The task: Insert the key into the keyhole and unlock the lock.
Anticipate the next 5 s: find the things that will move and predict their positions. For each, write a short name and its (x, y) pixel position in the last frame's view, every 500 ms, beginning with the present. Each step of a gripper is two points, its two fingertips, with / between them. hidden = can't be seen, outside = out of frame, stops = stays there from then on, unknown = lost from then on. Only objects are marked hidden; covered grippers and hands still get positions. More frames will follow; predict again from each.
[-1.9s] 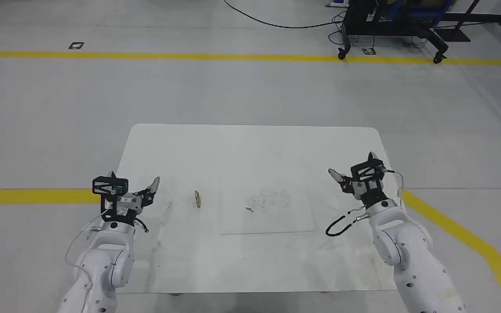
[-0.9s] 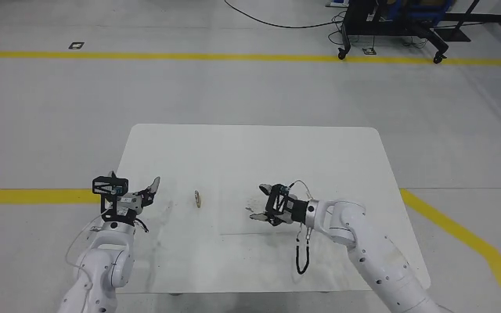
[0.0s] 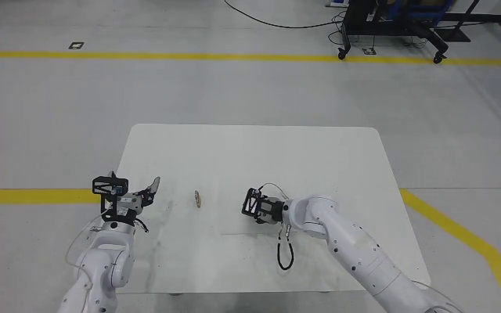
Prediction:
small silver key: hidden hidden (258, 197) (259, 195) (264, 190) (255, 190) (248, 180) (246, 179) (246, 180) (244, 178) (243, 175)
white paper sheet: (265, 207) (266, 203) (273, 196) (278, 205) (278, 210) stops
robot's left gripper: (112, 174)/(163, 180) (112, 174)/(163, 180) (112, 174)/(163, 180) (125, 166)/(175, 177) (183, 154)/(225, 179) (193, 170)/(208, 178) (220, 185)/(192, 176) (232, 178)/(227, 176) (241, 181)/(239, 179) (243, 180)/(243, 180) (236, 173)/(236, 172)
robot's right gripper: (245, 207)/(245, 207) (246, 203)/(246, 203) (250, 194)/(250, 193) (255, 193)/(255, 193) (265, 181)/(265, 181) (260, 183)/(260, 183) (251, 168)/(251, 168) (248, 169)/(248, 169) stops

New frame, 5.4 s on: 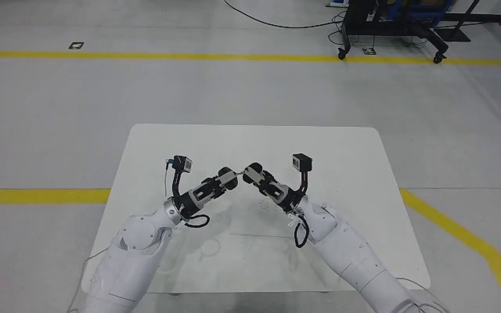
small silver key: (241, 173) (241, 174) (240, 172) (236, 165) (238, 185) (244, 194) (259, 180) (273, 166) stops
robot's left gripper: (236, 173)/(235, 173) (238, 173)/(236, 172) (239, 170)/(239, 170) (230, 162)/(229, 162) (235, 182)/(235, 182) (241, 191)/(241, 191) (241, 188)/(242, 189) (171, 165)/(196, 183) (137, 200)/(182, 210) (166, 192)/(207, 201) (182, 189)/(204, 194)
robot's right gripper: (245, 168)/(245, 168) (244, 171)/(244, 171) (244, 171)/(244, 170) (251, 181)/(246, 168) (259, 195)/(257, 180) (247, 200)/(246, 195) (246, 196)/(246, 196) (275, 170)/(275, 170) stops

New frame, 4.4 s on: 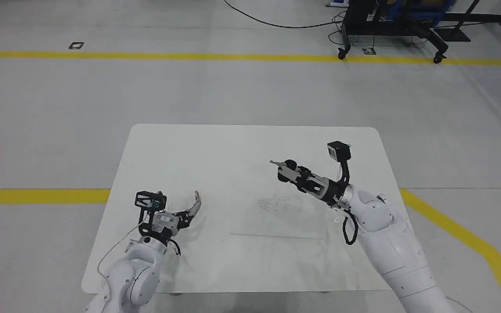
small silver key: (276, 164) (276, 164) (276, 164) (276, 164) (276, 164) (271, 163) (268, 163) (294, 156) (282, 163) (277, 164) (271, 168)
brass padlock: (197, 199) (197, 199) (195, 199) (193, 199) (198, 186) (221, 179) (234, 184) (244, 167) (245, 169) (248, 165) (252, 164)
robot's left gripper: (161, 195)/(203, 205) (179, 190)/(205, 196) (193, 192)/(200, 193) (191, 195)/(191, 195) (195, 172)/(195, 172) (225, 174)/(225, 174) (239, 179)/(239, 179) (248, 162)/(248, 162) (249, 165)/(249, 165) (252, 167)/(252, 167) (256, 163)/(256, 162)
robot's right gripper: (278, 168)/(278, 168) (278, 168)/(278, 168) (278, 168)/(278, 168) (278, 168)/(278, 168) (278, 168)/(278, 168) (271, 168)/(271, 168) (270, 167)/(270, 167) (296, 161)/(296, 160) (285, 166)/(286, 166) (274, 164)/(274, 164) (272, 169)/(272, 169)

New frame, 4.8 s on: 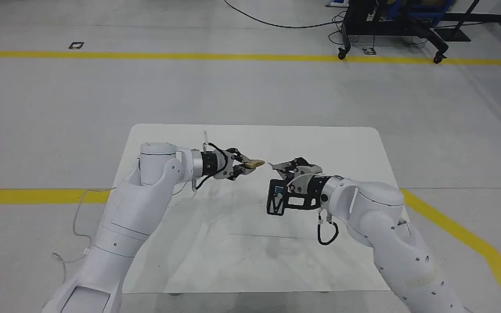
small silver key: (272, 165) (269, 171) (267, 174) (266, 174) (266, 172) (264, 169) (259, 165) (255, 159) (257, 161) (258, 164) (250, 162)
brass padlock: (251, 164) (254, 166) (252, 169) (251, 170) (253, 169) (254, 168) (250, 164) (245, 157) (248, 158) (249, 160) (243, 156)
robot's left gripper: (255, 162)/(255, 162) (258, 164)/(258, 164) (257, 169)/(257, 169) (254, 168)/(254, 167) (255, 169)/(256, 169) (257, 168)/(257, 167) (252, 163)/(252, 162) (248, 156)/(248, 156) (250, 155)/(250, 155) (253, 157)/(253, 157) (248, 151)/(248, 151)
robot's right gripper: (276, 165)/(276, 165) (272, 172)/(272, 171) (272, 174)/(272, 174) (271, 174)/(271, 173) (271, 171)/(271, 171) (269, 168)/(269, 168) (266, 179)/(269, 146) (261, 189)/(276, 139) (269, 180)/(268, 170) (262, 162)/(262, 161) (262, 156)/(262, 155)

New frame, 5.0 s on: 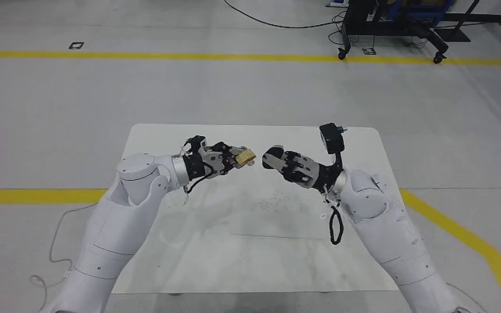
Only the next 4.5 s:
small silver key: (250, 162) (251, 156) (251, 152) (251, 147) (258, 143) (262, 159) (265, 180) (258, 200) (251, 205) (249, 205)
brass padlock: (243, 156) (244, 150) (244, 146) (243, 144) (247, 139) (252, 152) (258, 170) (254, 189) (248, 194) (247, 193)
robot's left gripper: (248, 151)/(248, 151) (248, 145)/(248, 144) (248, 142)/(248, 141) (248, 140)/(248, 140) (244, 136)/(244, 135) (239, 132)/(239, 131) (257, 164)/(257, 164) (252, 188)/(252, 188) (233, 185)/(253, 175) (197, 123)/(207, 107)
robot's right gripper: (262, 156)/(262, 155) (255, 163)/(265, 145) (249, 158)/(260, 139) (252, 147)/(252, 146) (259, 142)/(259, 141) (252, 153)/(268, 135) (292, 149)/(329, 122) stops

